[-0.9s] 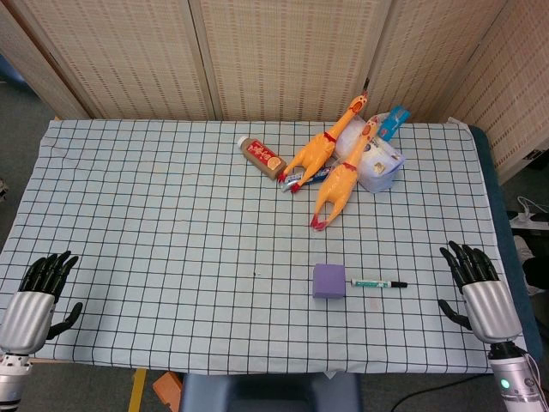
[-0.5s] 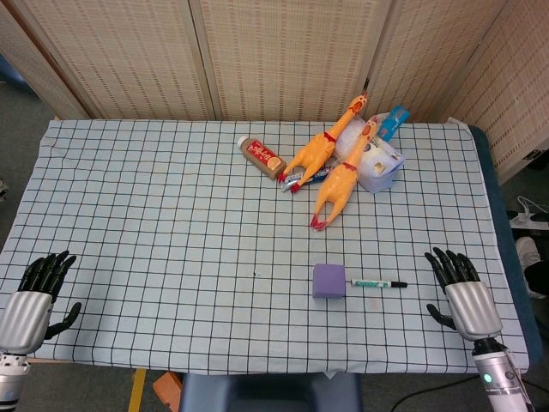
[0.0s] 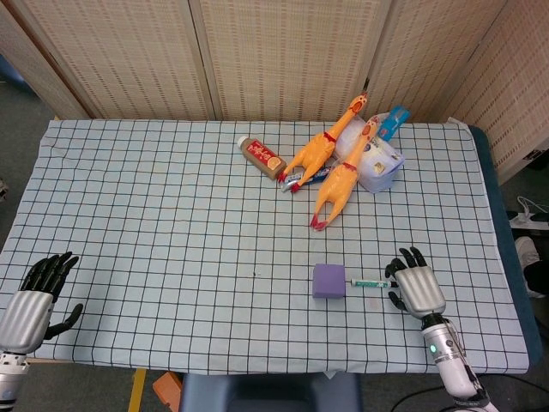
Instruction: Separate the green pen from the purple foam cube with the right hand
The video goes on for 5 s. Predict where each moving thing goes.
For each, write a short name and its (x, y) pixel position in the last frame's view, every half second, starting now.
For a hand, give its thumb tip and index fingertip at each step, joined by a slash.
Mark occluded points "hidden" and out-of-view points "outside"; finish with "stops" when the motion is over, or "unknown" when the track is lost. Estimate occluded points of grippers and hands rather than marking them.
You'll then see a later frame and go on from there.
green marker pen: (379, 283) (379, 283) (379, 283) (379, 287) (383, 286) (383, 284) (370, 282) (350, 279) (319, 278) (285, 284) (254, 289)
purple foam cube: (329, 281) (329, 281) (329, 281) (329, 281) (329, 281) (329, 281) (326, 281) (306, 281) (277, 284) (243, 293) (212, 301)
right robot hand: (390, 294)/(387, 275) (378, 288)/(375, 272) (375, 290)/(371, 275) (373, 292)/(369, 276) (377, 291)/(373, 277) (378, 288)/(376, 274) (363, 287)/(360, 272) (342, 284)/(337, 269) (313, 285)/(305, 269) (279, 290)/(269, 274) (248, 294)/(237, 279)

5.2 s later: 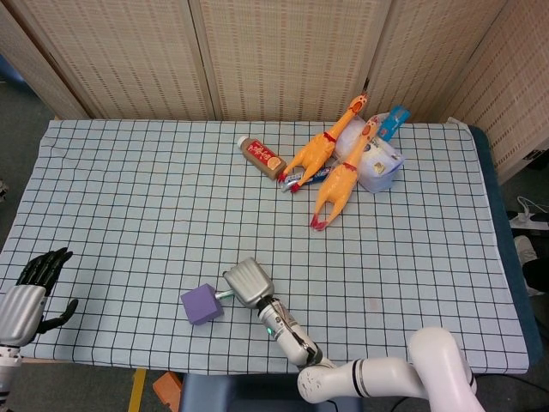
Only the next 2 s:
green marker pen: (243, 289) (254, 286) (286, 276) (340, 290) (321, 269)
purple foam cube: (202, 304) (192, 308) stops
right robot hand: (237, 295)/(226, 280) (249, 292)/(239, 276) (281, 283)/(272, 266) (335, 295)/(329, 279) (359, 299)/(345, 252)

